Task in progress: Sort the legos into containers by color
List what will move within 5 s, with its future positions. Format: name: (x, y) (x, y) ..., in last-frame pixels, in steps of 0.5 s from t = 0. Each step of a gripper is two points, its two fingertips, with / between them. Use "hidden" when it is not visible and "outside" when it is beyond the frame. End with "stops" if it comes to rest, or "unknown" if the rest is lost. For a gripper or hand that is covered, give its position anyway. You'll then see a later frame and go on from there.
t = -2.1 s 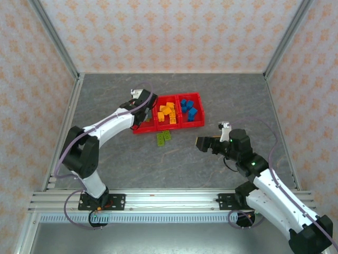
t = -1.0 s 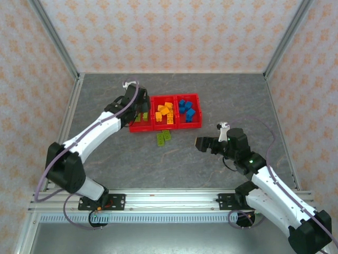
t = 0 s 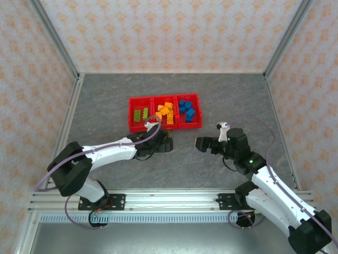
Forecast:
robot's left gripper: (150, 144)/(168, 143) (151, 144)/(168, 144) (148, 140)/(161, 140) (147, 136)/(158, 137) (151, 135)/(157, 136) (150, 145)/(155, 145) (134, 118)/(139, 117) (134, 109)/(140, 109) (132, 108)/(146, 107) (134, 116)/(153, 115) (146, 135)/(164, 136)

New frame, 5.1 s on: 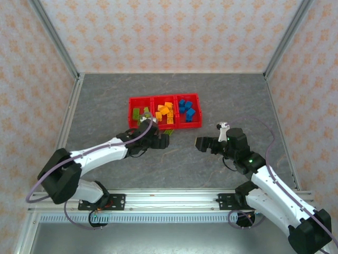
red three-compartment tray: (165, 112) (165, 112) (165, 112) (167, 105) (168, 104) stops
green lego brick: (141, 121) (141, 121) (141, 120) (144, 113) (145, 111) stops
green lego brick: (168, 133) (168, 133) hidden (168, 133) (168, 134) (167, 135) hidden hidden (146, 102) stops
green lego brick: (147, 113) (147, 113) (147, 113) (150, 106) (151, 105) (152, 104) (152, 103) hidden (152, 104) stops
robot's left gripper: (148, 137)/(166, 138) (152, 142)/(170, 144) (156, 137)/(173, 142) (161, 127)/(178, 132) (163, 124)/(176, 126) (164, 129)/(174, 131) (157, 122)/(163, 123) (139, 98)/(145, 98) (139, 95)/(145, 95) (134, 95)/(151, 92) (124, 105)/(142, 104)
robot's right gripper: (197, 139)/(212, 139) (197, 139)/(212, 139) (197, 139)/(212, 139) (197, 140)/(212, 139) (197, 140)/(212, 139) (197, 140)/(212, 139) (197, 140)/(212, 139) (197, 140)/(212, 139) (197, 140)/(212, 139) (199, 138)/(215, 138) (220, 116)/(239, 120)

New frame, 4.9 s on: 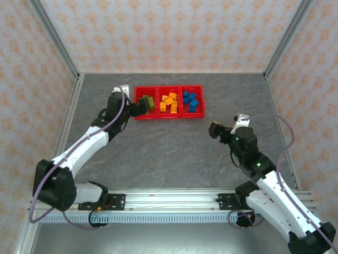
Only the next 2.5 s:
robot's left gripper: (126, 102)/(144, 100) (104, 123)/(123, 121) (96, 129)/(116, 125) (93, 127)/(113, 123) (93, 122)/(112, 118) (94, 119)/(113, 115)
robot's right gripper: (214, 123)/(232, 126) (241, 114)/(258, 126) (229, 109)/(247, 116) (230, 116)/(248, 122) (232, 118)/(250, 123) (231, 115)/(249, 119)

